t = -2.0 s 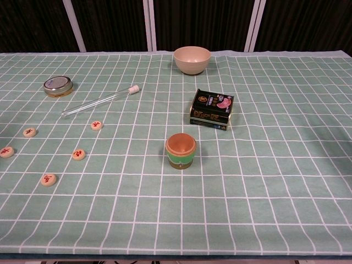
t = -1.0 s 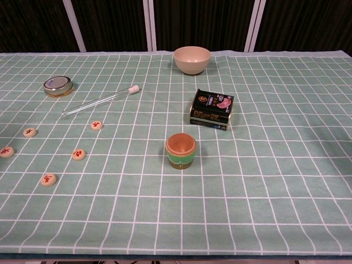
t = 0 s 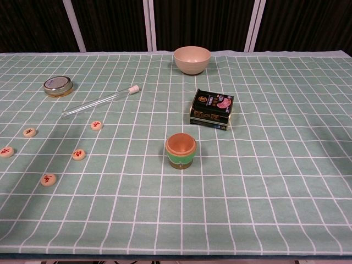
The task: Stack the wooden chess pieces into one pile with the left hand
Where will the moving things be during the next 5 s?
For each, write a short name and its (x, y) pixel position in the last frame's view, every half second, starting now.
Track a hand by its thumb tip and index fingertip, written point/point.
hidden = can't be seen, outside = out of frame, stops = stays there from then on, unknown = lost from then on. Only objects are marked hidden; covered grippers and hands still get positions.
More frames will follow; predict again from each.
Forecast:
wooden chess piece with red character: (48, 180) (48, 180) (48, 180) (48, 180) (50, 180) (51, 168) (67, 146) (76, 150) stops
left robot hand: outside (4, 182)/(33, 148) (29, 187)/(47, 166) (37, 187)/(52, 168) (43, 187)/(56, 172) (46, 175)/(57, 161) (63, 153)/(73, 140) (71, 156)/(81, 144) (73, 156)/(83, 145) stops

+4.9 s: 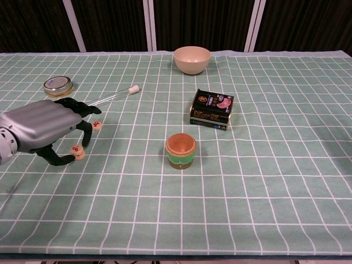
left robot hand: (74, 157)/(85, 146) (68, 155)/(82, 139) (65, 156)/(76, 143) (65, 155)/(78, 141) (70, 153)/(82, 139) (71, 156)/(83, 142) (71, 157)/(84, 143) (73, 158)/(86, 144) (74, 158)/(85, 145) (70, 155)/(83, 141) (70, 131)/(84, 113)

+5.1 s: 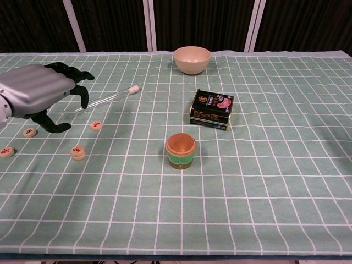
wooden chess piece with red character: (96, 125) (96, 125) (96, 125) (96, 125) (96, 126) (94, 125) (79, 111) (73, 130) (73, 143) (76, 146) (76, 146)
left robot hand: (70, 126)/(84, 107) (86, 124)/(98, 106) (95, 131)/(103, 118) (93, 130)/(100, 119) (95, 132)/(101, 122) (93, 131)/(100, 120) (77, 117)/(85, 106) (71, 137)/(80, 125) (70, 150)/(80, 138) (72, 154)/(82, 143) (73, 154)/(83, 143)

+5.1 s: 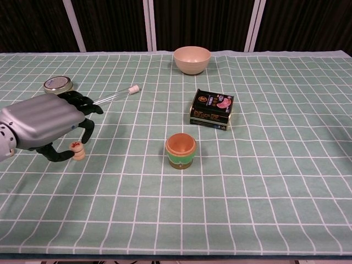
wooden chess piece with red character: (7, 152) (7, 152) (7, 152) (7, 152) (7, 152) (7, 152) (7, 152) (7, 152) (7, 152) (32, 133) (62, 134)
left robot hand: (73, 153)/(83, 142) (72, 153)/(83, 142) (58, 148)/(72, 131) (25, 146)/(41, 125) (3, 154)/(16, 136) (0, 160)/(10, 142) (1, 160)/(10, 146) (3, 160)/(12, 146) (3, 160)/(12, 146) (29, 139)/(38, 126) (59, 141)/(68, 128)

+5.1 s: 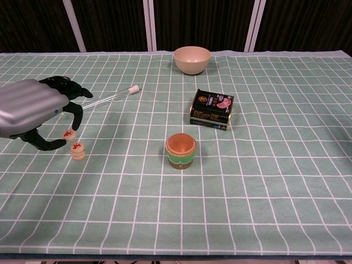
wooden chess piece with red character: (69, 135) (74, 141) (75, 143) stops
left robot hand: (65, 142)/(74, 129) (69, 148)/(79, 135) (70, 149)/(80, 137) (70, 150)/(81, 138) (70, 151)/(82, 138) (56, 142)/(71, 123) (27, 131)/(40, 110) (23, 135)/(34, 118) (26, 140)/(34, 127) stops

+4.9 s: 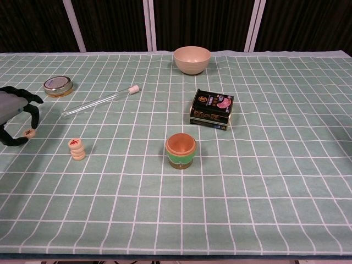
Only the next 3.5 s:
wooden chess piece with black character: (29, 133) (29, 134) (36, 127) (53, 127) (62, 138) (71, 140) stops
left robot hand: (27, 140)/(34, 128) (27, 140)/(34, 129) (34, 133)/(41, 121) (50, 134)/(59, 121) (58, 145)/(69, 132) (67, 147)/(77, 135) (69, 147)/(80, 134) (64, 141)/(82, 122)

